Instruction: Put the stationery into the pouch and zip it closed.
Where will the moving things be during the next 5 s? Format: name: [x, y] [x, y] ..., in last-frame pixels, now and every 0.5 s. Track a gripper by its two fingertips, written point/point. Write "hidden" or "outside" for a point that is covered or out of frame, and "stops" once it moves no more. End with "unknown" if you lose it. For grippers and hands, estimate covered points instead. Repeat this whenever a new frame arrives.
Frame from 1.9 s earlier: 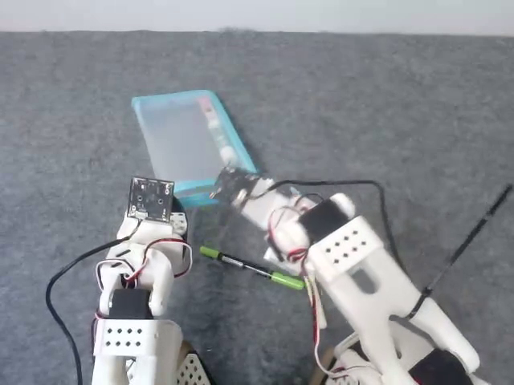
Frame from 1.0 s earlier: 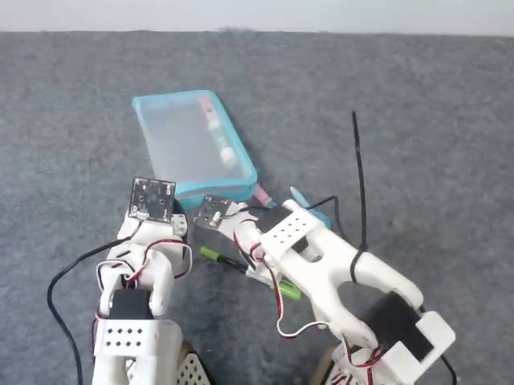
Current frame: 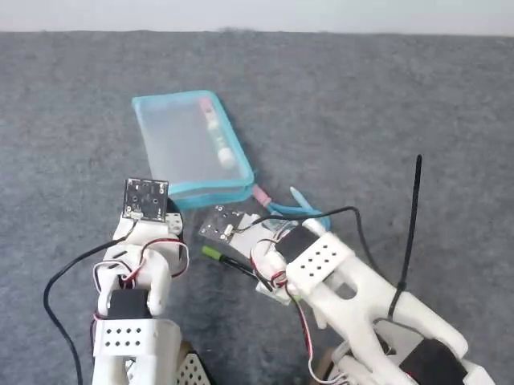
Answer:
translucent pouch with blue trim: [192, 148] [192, 148] [192, 148] [192, 148] [192, 148] [192, 148] [192, 148] [192, 148] [192, 148] [192, 148] [181, 148]
green and black pen: [251, 273] [251, 273] [251, 273] [251, 273] [257, 259] [266, 241] [274, 224] [263, 215] [239, 201] [222, 170] [193, 148]
right gripper: [264, 275]/[280, 257] [263, 276]/[279, 258] [264, 280]/[276, 267] [266, 284]/[274, 276] [274, 272]/[281, 265] [284, 256]/[290, 249] [294, 240]/[300, 233] [288, 236]/[294, 228] [266, 222]/[272, 215] [239, 186]/[245, 179] [210, 166]/[217, 158]

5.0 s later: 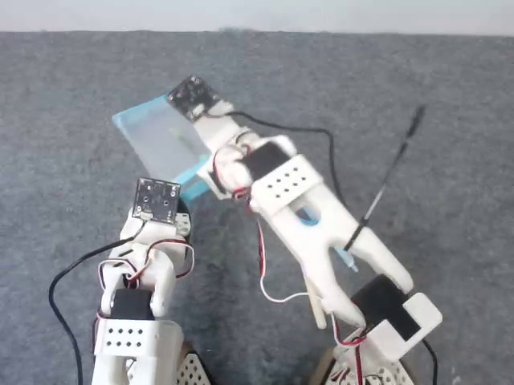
green and black pen: [193, 148] [194, 136] [194, 136] [194, 136] [194, 136] [194, 136] [194, 136] [194, 136] [183, 132] stops
light blue pen: [324, 229] hidden [324, 229] [326, 230] [328, 230] [300, 222] [271, 210] [238, 184] [189, 166] [183, 164] [190, 165]
pink and white marker: hidden [208, 129] [208, 129] [208, 129] [208, 129] [208, 129] [208, 129] [208, 129] [196, 128] stops
right gripper: [210, 166]/[217, 158] [278, 186]/[299, 170] [322, 233]/[343, 222] [330, 250]/[347, 241] [344, 255]/[352, 250] [324, 246]/[331, 240] [301, 233]/[306, 226] [262, 202]/[267, 195] [214, 179]/[220, 173] [226, 181]/[244, 164] [281, 219]/[309, 197]

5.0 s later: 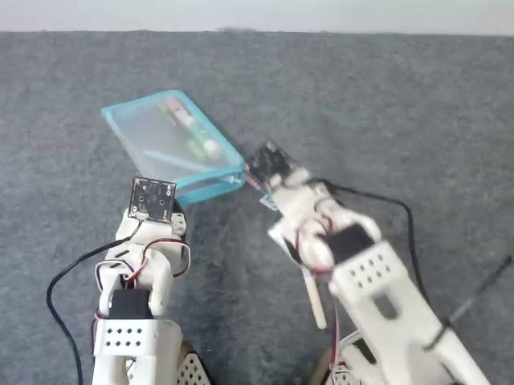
translucent pouch with blue trim: [174, 147] [178, 144] [180, 146] [195, 157] [185, 155] [195, 149] stops
green and black pen: [181, 131] [186, 130] [187, 131] [208, 144] [194, 144] [207, 137] stops
light blue pen: [190, 165] [198, 166] [197, 164] [204, 170] [179, 153] [195, 146] [195, 146] [195, 140] stops
lavender and cream pen: [308, 274] [308, 274] [308, 274] [308, 274] [308, 274] [308, 274] [318, 271] [359, 219] [357, 207] [353, 212] [347, 214]
pink and white marker: [193, 127] [197, 126] [198, 127] [220, 143] [206, 142] [218, 134] stops
left gripper: [166, 192]/[173, 194] [161, 191]/[192, 193] [168, 192]/[177, 194] [158, 183]/[166, 184] [131, 184]/[140, 184] [155, 184]/[163, 184] [156, 186]/[164, 187] [158, 188]/[165, 188] stops
right gripper: [281, 219]/[309, 197] [292, 233]/[332, 200] [292, 233]/[332, 199] [301, 245]/[336, 214] [316, 265]/[341, 240] [303, 286]/[324, 267] [312, 271]/[320, 265] [356, 223]/[365, 221] [353, 209]/[365, 205] [349, 227]/[365, 222] [346, 231]/[357, 228]

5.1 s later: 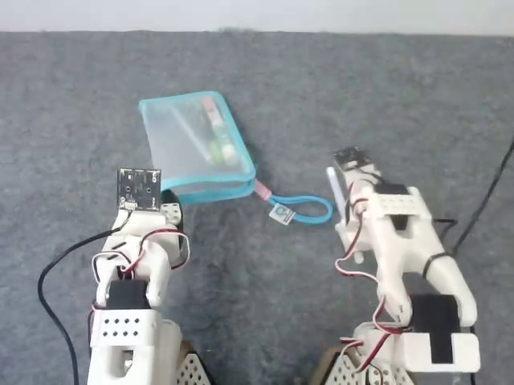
translucent pouch with blue trim: [196, 148] [196, 148] [196, 148] [195, 147] [193, 147] [192, 146] [191, 146] [191, 146] [191, 146] [194, 147] [206, 149]
green and black pen: [207, 134] [207, 134] [207, 134] [206, 134] [205, 133] [203, 133] [202, 132] [202, 132] [202, 132] [206, 133] [222, 134]
lavender and cream pen: [345, 214] [296, 220] [245, 228] [228, 207] [206, 178] [183, 148] [174, 136] [174, 136] [174, 136] [178, 137] [192, 137]
pink and white marker: [219, 131] [219, 131] [219, 131] [218, 130] [216, 129] [214, 129] [214, 128] [214, 128] [214, 128] [218, 129] [233, 132]
right gripper: [346, 232]/[355, 229] [313, 242]/[320, 236] [270, 250]/[276, 242] [265, 233]/[276, 223] [265, 210]/[283, 196] [265, 187]/[290, 170] [263, 195]/[286, 178] [257, 202]/[275, 187] [250, 192]/[264, 180] [262, 191]/[269, 185] [267, 197]/[275, 189]

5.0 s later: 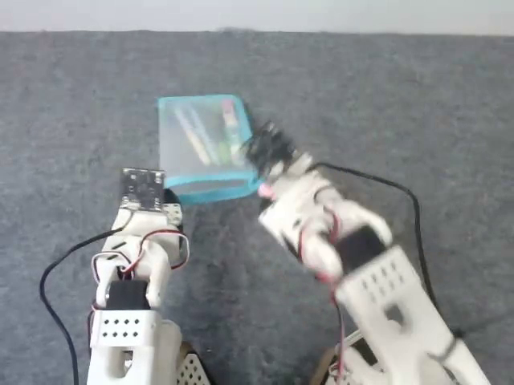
translucent pouch with blue trim: [206, 149] [256, 169] [239, 170] [231, 168] [222, 165] [216, 163] [214, 160] [212, 157] [226, 163] [233, 166] [233, 166]
green and black pen: [222, 134] [280, 165] [266, 160] [258, 157] [249, 154] [242, 151] [239, 147] [235, 143] [251, 152] [259, 157] [259, 157]
light blue pen: [205, 138] [264, 156] [248, 155] [240, 153] [231, 150] [223, 148] [220, 146] [217, 145] [234, 150] [243, 152] [243, 152]
lavender and cream pen: [192, 137] [251, 150] [235, 151] [226, 149] [218, 146] [210, 144] [206, 142] [203, 140] [220, 144] [229, 147] [229, 147]
pink and white marker: [233, 132] [291, 167] [275, 163] [266, 159] [258, 154] [251, 150] [247, 147] [244, 144] [261, 154] [270, 160] [270, 160]
left gripper: [161, 188]/[168, 189] [198, 201]/[205, 203] [174, 198]/[182, 200] [169, 197]/[177, 199] [163, 196]/[171, 197] [158, 196]/[166, 196] [158, 195]/[166, 196] [158, 195]/[166, 196] [168, 197]/[176, 197] [173, 197]/[181, 198] [173, 197]/[181, 198]
right gripper: [267, 197]/[275, 189] [259, 267]/[267, 254] [271, 259]/[291, 240] [267, 254]/[282, 239] [262, 249]/[274, 239] [259, 243]/[267, 236] [260, 235]/[267, 228] [261, 226]/[268, 219] [243, 250]/[250, 241] [248, 258]/[264, 238] [271, 251]/[303, 214]

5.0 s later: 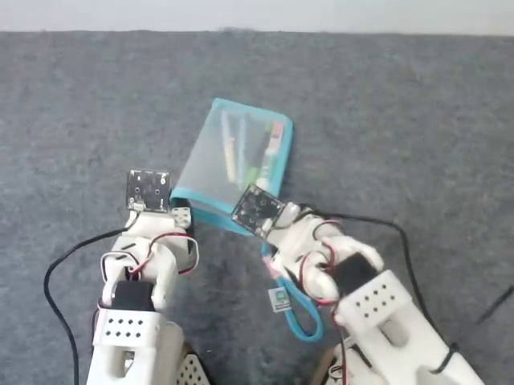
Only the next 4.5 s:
translucent pouch with blue trim: [233, 166] [233, 166] [233, 166] [237, 166] [245, 174] [249, 178] [264, 186] [274, 191] [251, 183] [237, 178]
green and black pen: [259, 157] [259, 157] [259, 157] [262, 157] [267, 164] [271, 169] [271, 176] [269, 179] [239, 168] [221, 161]
light blue pen: [243, 152] [243, 152] [243, 152] [244, 153] [248, 160] [252, 166] [259, 170] [261, 173] [235, 162] [218, 156]
lavender and cream pen: [229, 147] [229, 147] [229, 147] [229, 147] [234, 155] [238, 160] [249, 166] [256, 170] [227, 164] [209, 160]
pink and white marker: [270, 160] [270, 160] [270, 160] [272, 159] [277, 165] [282, 170] [293, 173] [298, 175] [266, 168] [248, 163]
left gripper: [173, 197]/[181, 198] [173, 197]/[181, 198] [173, 197]/[181, 198] [179, 196]/[187, 197] [196, 206]/[203, 209] [199, 209]/[207, 213] [207, 211]/[213, 214] [210, 211]/[216, 215] [191, 207]/[198, 210] [180, 205]/[187, 208]
right gripper: [271, 251]/[303, 214] [264, 258]/[283, 238] [263, 259]/[274, 249] [266, 246]/[273, 239] [273, 247]/[280, 239] [277, 255]/[285, 247] [252, 245]/[259, 237] [230, 237]/[237, 227] [248, 250]/[265, 224] [259, 247]/[284, 197]

